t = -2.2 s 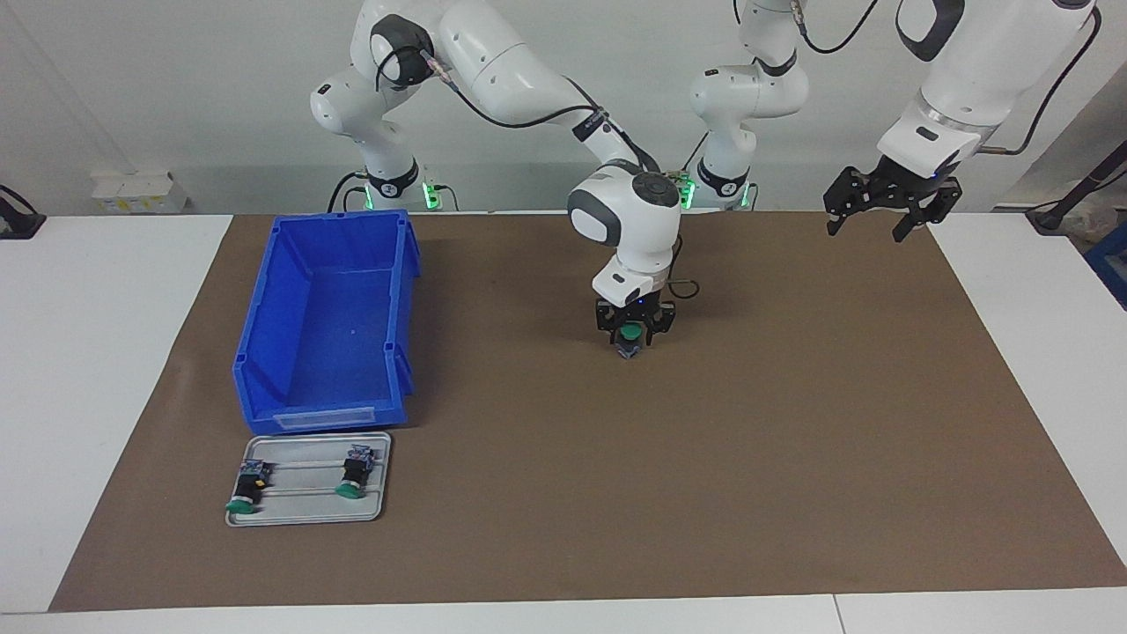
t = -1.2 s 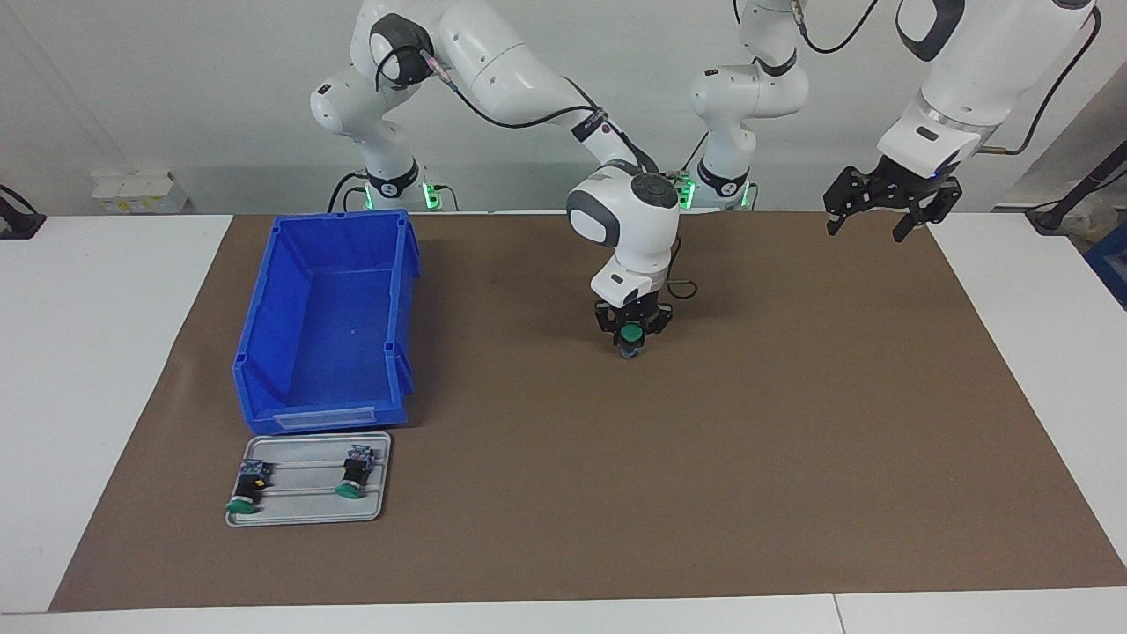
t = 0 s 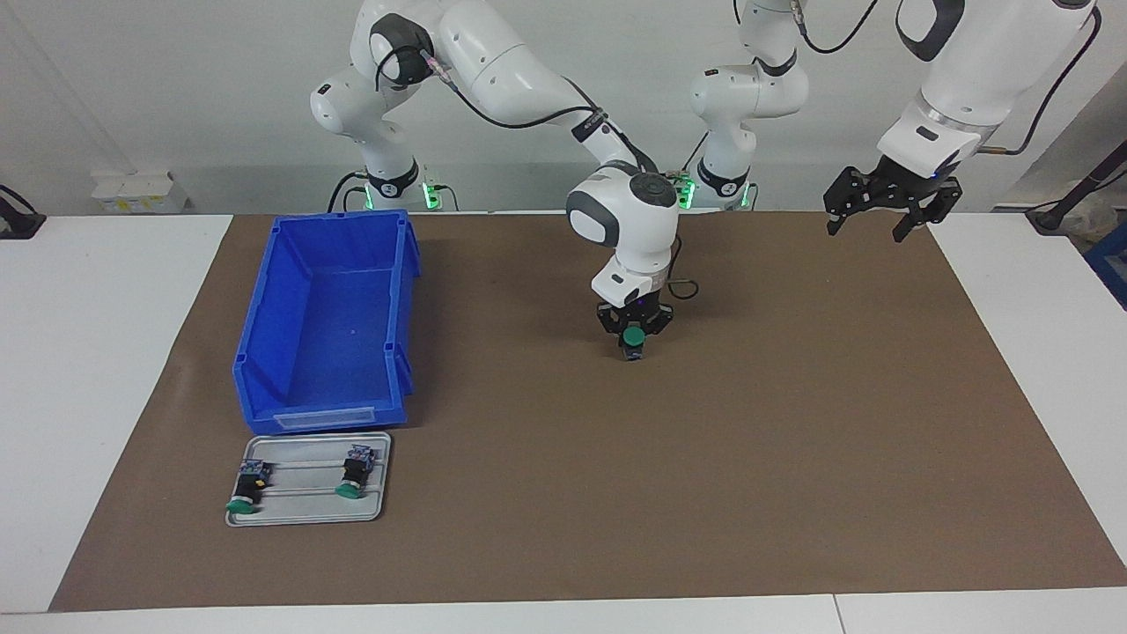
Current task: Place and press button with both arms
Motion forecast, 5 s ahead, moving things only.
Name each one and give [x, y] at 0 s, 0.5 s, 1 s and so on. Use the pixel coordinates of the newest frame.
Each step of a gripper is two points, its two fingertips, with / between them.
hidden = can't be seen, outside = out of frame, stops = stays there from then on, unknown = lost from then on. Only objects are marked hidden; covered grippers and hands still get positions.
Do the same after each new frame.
green push button: [632, 343] [623, 348] [559, 356] [435, 369] [371, 365] [322, 363] [331, 366] [340, 369] stops
robot's right gripper: [621, 345]/[638, 345] [615, 350]/[632, 351] [531, 356]/[552, 358] [388, 383]/[410, 387] [306, 366]/[327, 370] [326, 363]/[345, 366] [339, 370]/[356, 373] [342, 370]/[360, 373] [338, 368]/[365, 372] [334, 364]/[376, 371] [326, 343]/[369, 351]

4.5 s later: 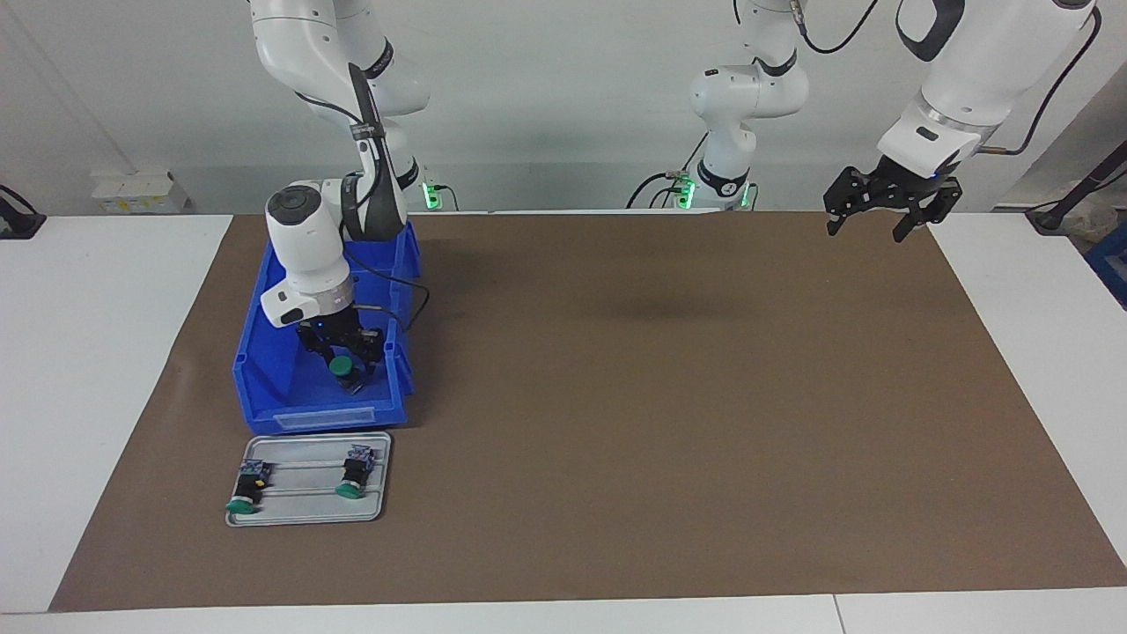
robot's right gripper: [334, 364]/[376, 371] [327, 345]/[369, 353] [299, 293]/[347, 301] [268, 255]/[324, 262] [243, 261]/[304, 266] [246, 263]/[308, 267] [244, 272]/[306, 276] [246, 273]/[307, 276] [249, 273]/[310, 276] [248, 276]/[310, 279] [245, 281]/[307, 285]

